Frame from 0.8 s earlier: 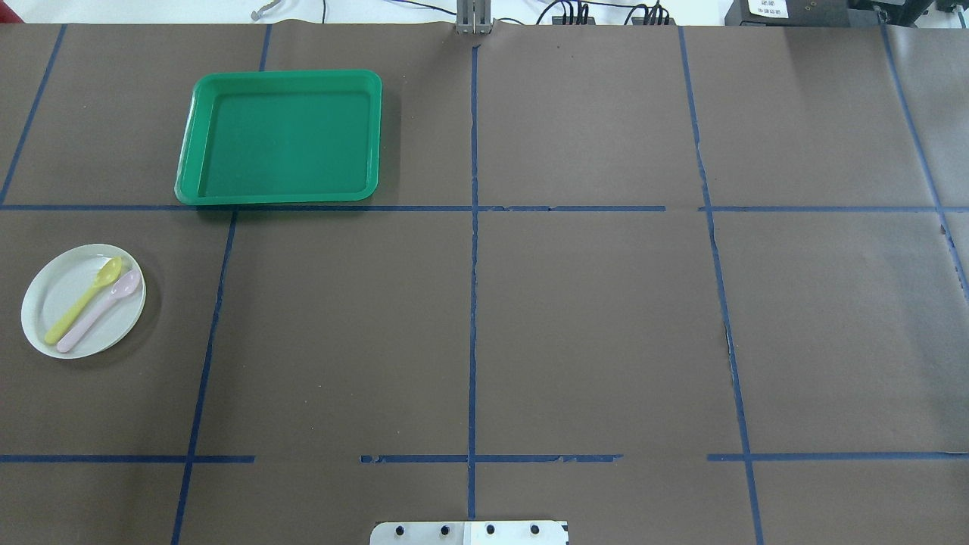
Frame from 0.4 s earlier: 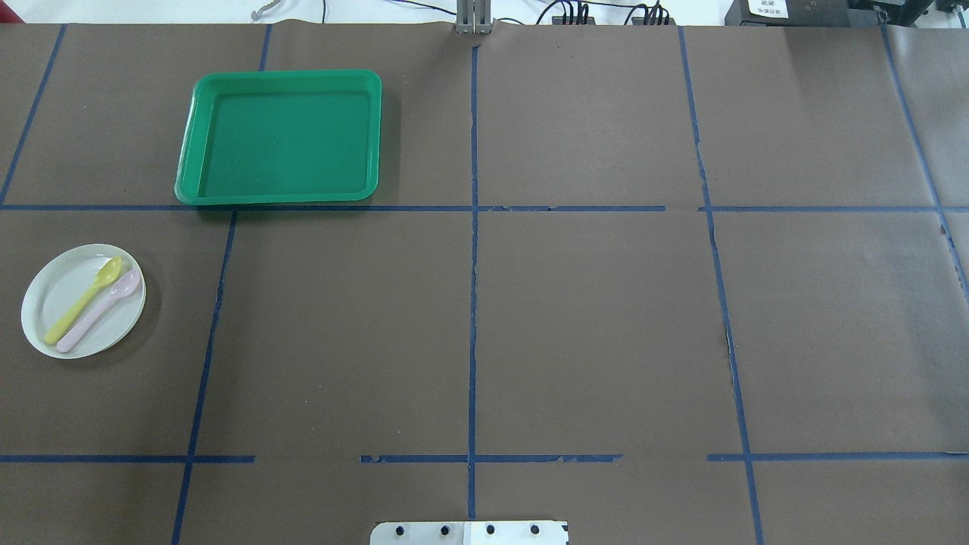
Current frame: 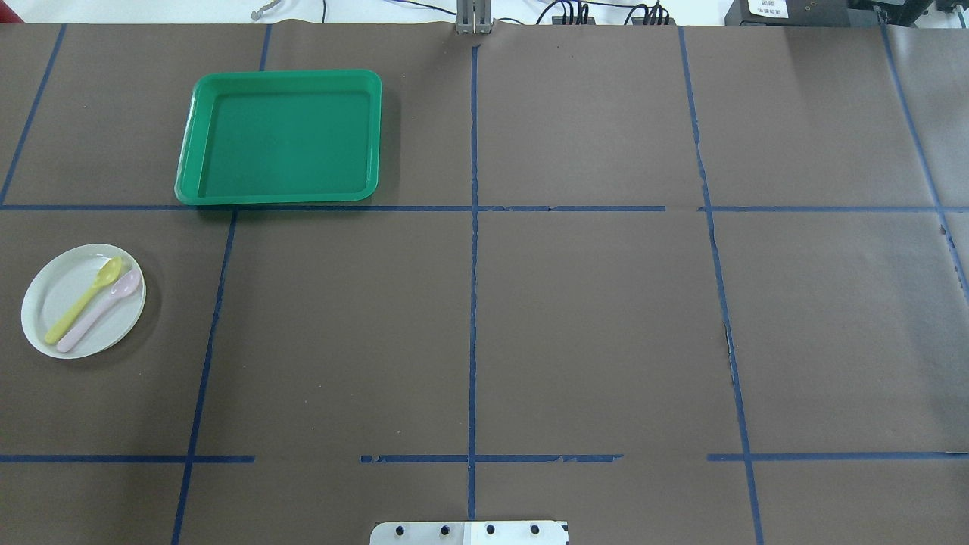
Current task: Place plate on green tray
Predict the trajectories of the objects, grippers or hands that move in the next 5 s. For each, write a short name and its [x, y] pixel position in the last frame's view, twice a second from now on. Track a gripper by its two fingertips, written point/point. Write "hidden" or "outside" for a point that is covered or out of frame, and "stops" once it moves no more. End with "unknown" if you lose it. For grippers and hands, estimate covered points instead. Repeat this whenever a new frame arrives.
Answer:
white plate with two spoons: [83, 301] [83, 301] [83, 301] [83, 301] [83, 301] [83, 301] [88, 292] [98, 278] [149, 194] [204, 127] [252, 126]
robot's left gripper: outside outside outside outside/[45, 267] [16, 279]/[56, 280] [25, 283]/[52, 284] [43, 290]/[44, 290] [44, 281]/[45, 281] [80, 193]/[81, 192] [142, 135]/[143, 135] [203, 145]/[205, 144]

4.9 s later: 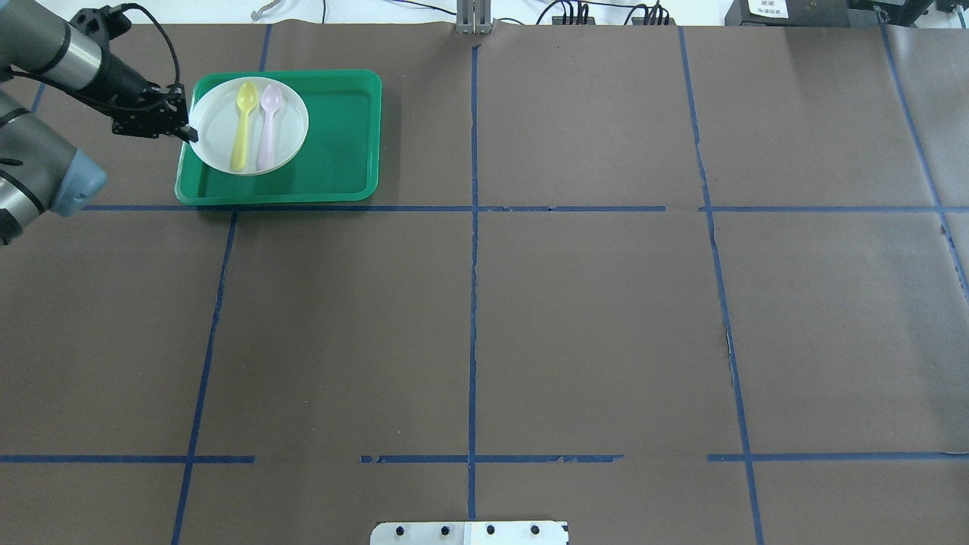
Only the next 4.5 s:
white plate with two spoons: [248, 126] [269, 128] [284, 131] stops
robot's left gripper: [193, 140]/[194, 140] [231, 145]/[232, 145] [234, 149]/[238, 147] [205, 160]/[235, 146] [103, 155]/[148, 137] outside outside outside outside outside

